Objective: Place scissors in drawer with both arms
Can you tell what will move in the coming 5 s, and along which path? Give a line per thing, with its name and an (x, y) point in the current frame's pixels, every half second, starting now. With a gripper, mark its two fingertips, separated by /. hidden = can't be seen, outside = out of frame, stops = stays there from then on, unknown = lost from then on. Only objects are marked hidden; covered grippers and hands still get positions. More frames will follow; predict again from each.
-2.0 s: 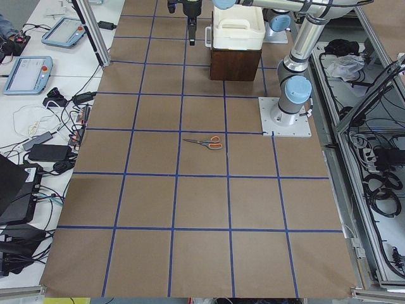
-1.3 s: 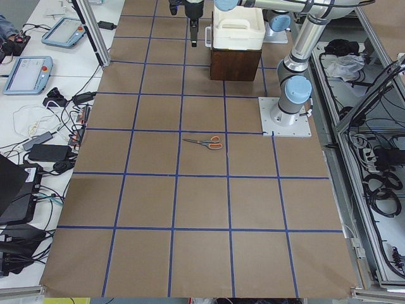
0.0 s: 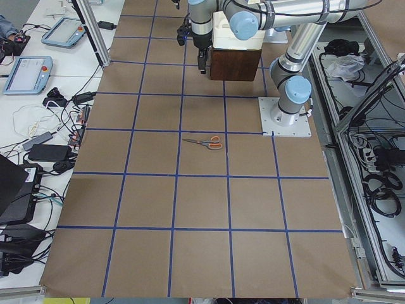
robot's left gripper: (204, 75)/(206, 61) (208, 98)/(207, 82) (205, 115)/(204, 100) (202, 129)/(201, 114) (198, 145)/(199, 131) (198, 148)/(200, 134) (200, 148)/(202, 134) (201, 148)/(203, 136) (202, 145)/(203, 139) stops
robot's right gripper: (179, 10)/(191, 4) (181, 22)/(195, 18) (184, 33)/(199, 30) (188, 39)/(202, 34) (191, 39)/(205, 34) (193, 40)/(206, 35) (194, 41)/(208, 35) (195, 42)/(208, 36) (195, 43)/(208, 37) stops

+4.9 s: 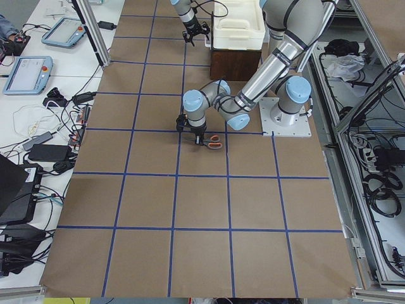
orange-handled scissors: (205, 142) (199, 131) (192, 118) (186, 83) (189, 54) (194, 41) stops
wooden drawer with white handle: (227, 40) (225, 40) (223, 40) (219, 40) (214, 41) (210, 41) (207, 41) (204, 41) (202, 41) (201, 41) (199, 41)
robot's left gripper: (201, 144)/(202, 139) (196, 140)/(197, 136) (188, 121)/(189, 116) (181, 79)/(181, 75) (185, 50)/(184, 46) (191, 45)/(190, 41) stops
robot's right gripper: (195, 45)/(208, 40) (195, 47)/(208, 41) (191, 47)/(204, 42) (186, 47)/(200, 42) (181, 46)/(195, 41) (177, 46)/(191, 41) (175, 45)/(189, 40) (172, 44)/(186, 39) (170, 45)/(183, 40) stops

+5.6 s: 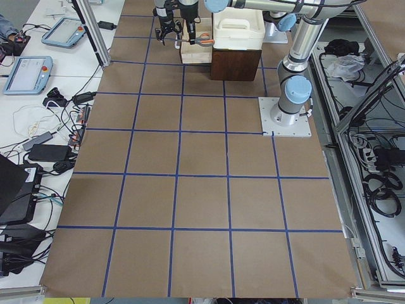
robot's left gripper: (192, 44)/(192, 41) (192, 44)/(192, 40) (192, 44)/(192, 40) (193, 45)/(192, 41) (193, 45)/(192, 41) (193, 45)/(194, 41) (194, 42)/(198, 39) (195, 41)/(200, 40) (196, 36)/(201, 36) stops
robot's right gripper: (165, 45)/(178, 40) (164, 45)/(177, 40) (165, 34)/(179, 29) (166, 12)/(176, 6) outside outside outside outside outside stops

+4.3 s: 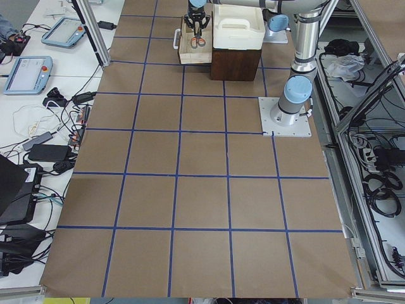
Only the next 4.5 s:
robot's left gripper: (196, 35)/(201, 35) (197, 36)/(201, 36) (198, 37)/(202, 37) (194, 35)/(208, 35) (191, 29)/(206, 30) (179, 22)/(196, 22) (177, 28)/(189, 21) (182, 40)/(186, 30) (185, 40)/(186, 28) (188, 40)/(188, 28)

